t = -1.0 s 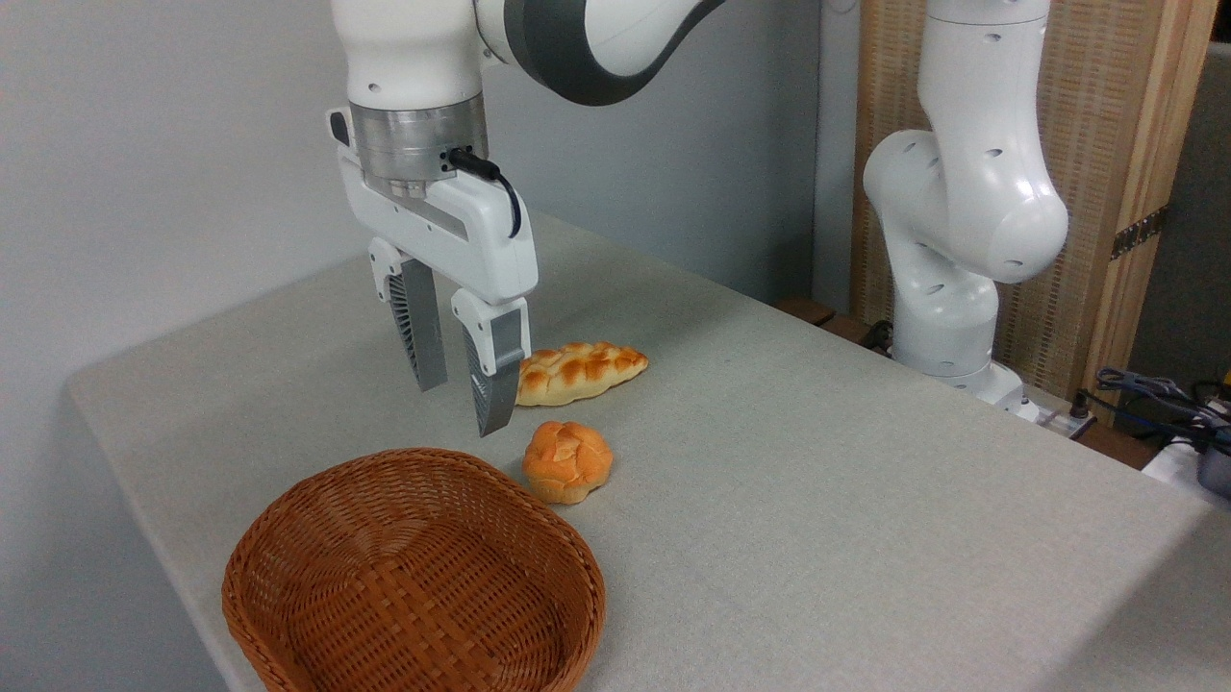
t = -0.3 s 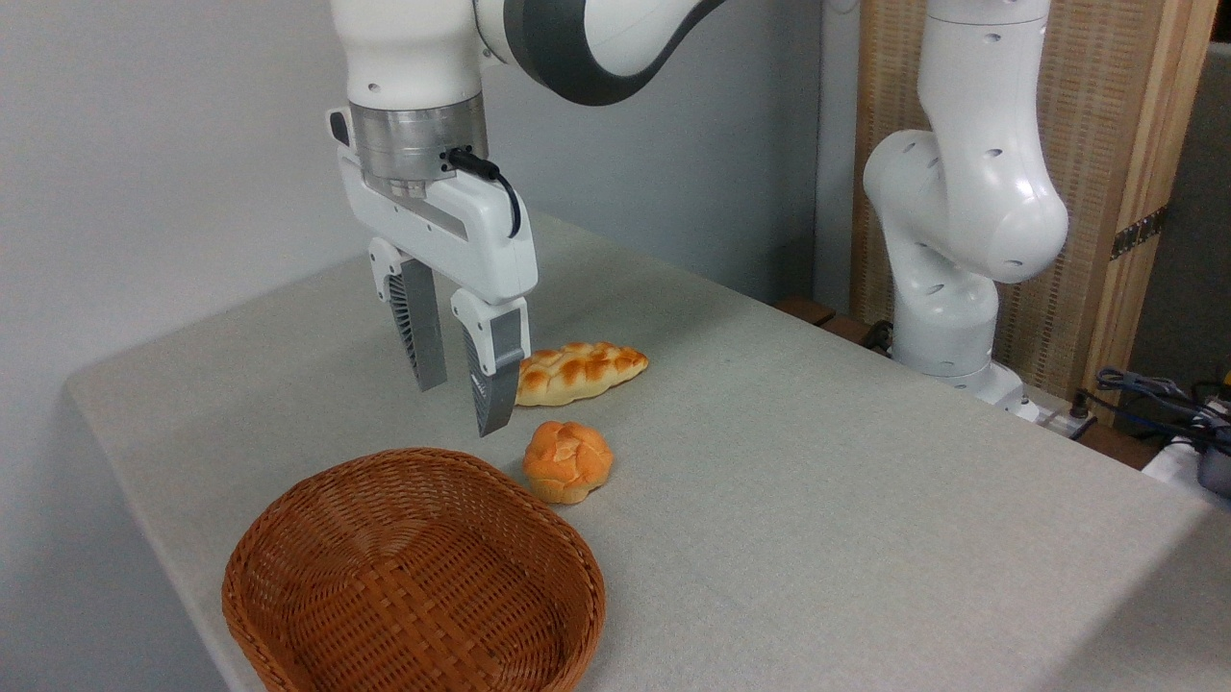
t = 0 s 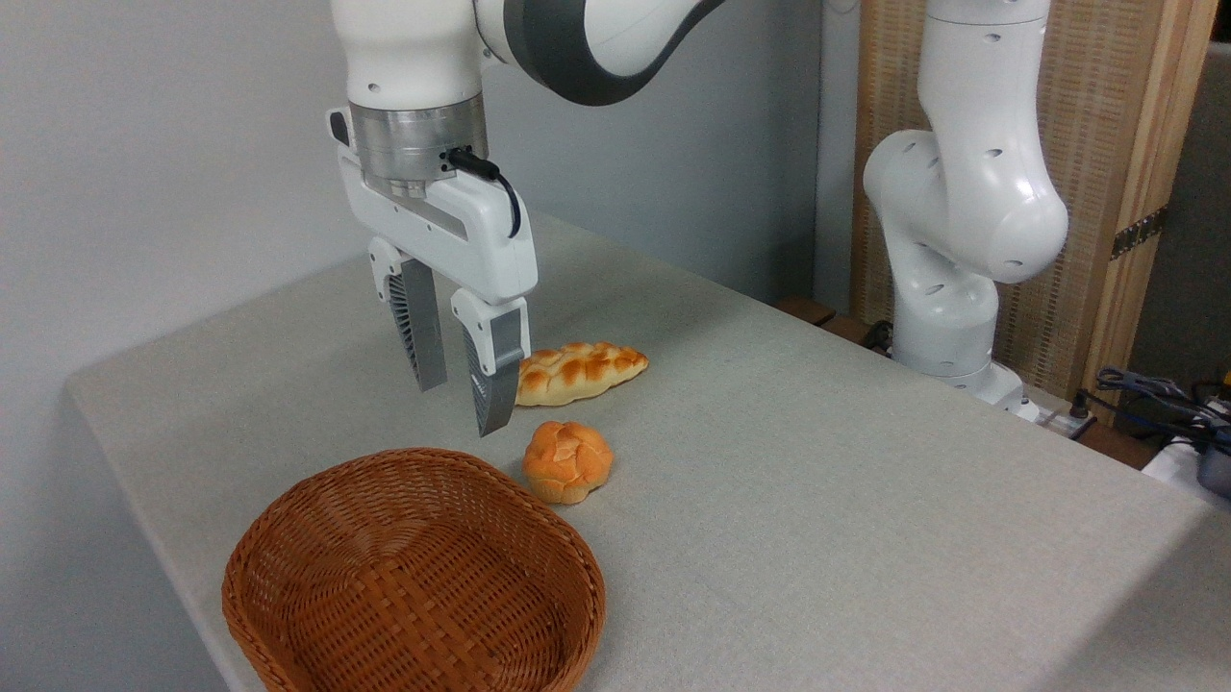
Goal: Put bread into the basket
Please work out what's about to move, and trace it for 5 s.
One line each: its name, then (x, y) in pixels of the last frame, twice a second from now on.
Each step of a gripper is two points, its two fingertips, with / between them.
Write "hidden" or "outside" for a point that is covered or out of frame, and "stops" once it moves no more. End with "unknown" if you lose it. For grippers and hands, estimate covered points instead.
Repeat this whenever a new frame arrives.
robot gripper: (433, 386)/(492, 429) (433, 386)/(492, 429) (433, 386)/(492, 429) (433, 386)/(492, 429) (433, 386)/(492, 429) (443, 383)/(499, 425) (470, 375)/(516, 415) (503, 371)/(539, 410) (526, 359)/(548, 395) (536, 352)/(553, 387) (543, 356)/(559, 392)

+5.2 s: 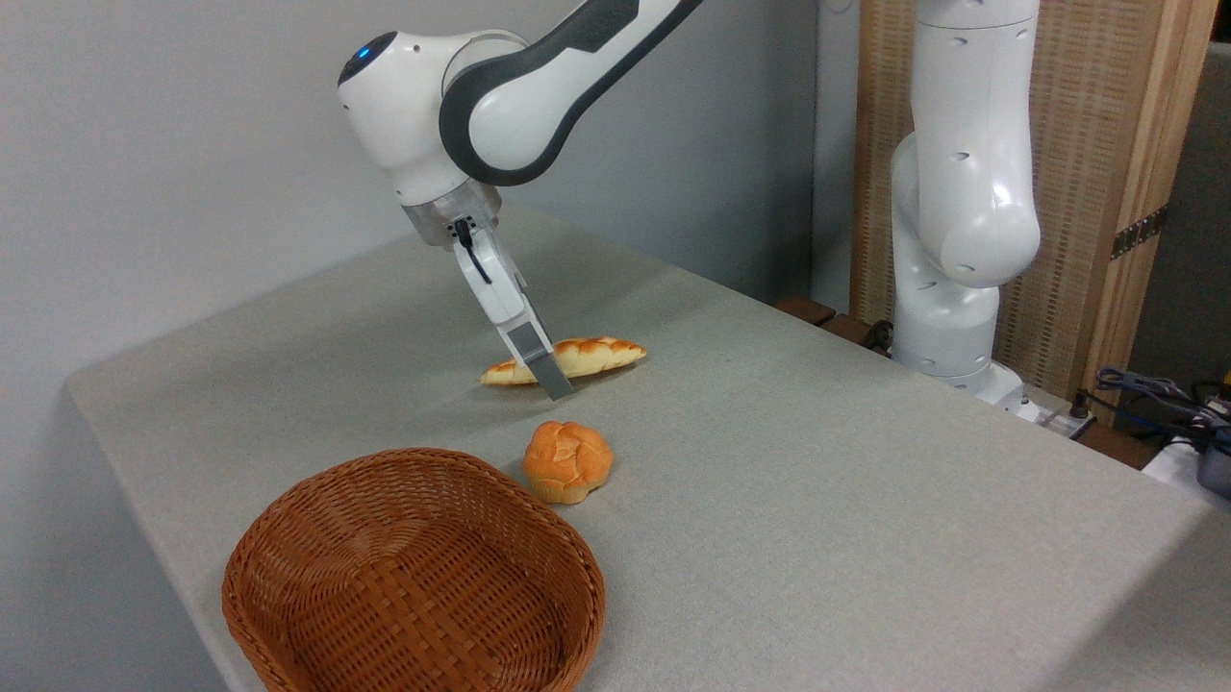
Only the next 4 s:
long golden bread: (564, 361) (562, 359) (561, 357) (544, 361) (467, 386) (390, 412) (354, 539) stops
robot gripper: (546, 358)/(562, 394) (545, 358)/(558, 387) (543, 358)/(555, 380) (527, 362)/(538, 380) (448, 382)/(466, 404) (370, 402)/(395, 428) (330, 443)/(362, 475) (346, 426)/(386, 466) (431, 375)/(485, 425)

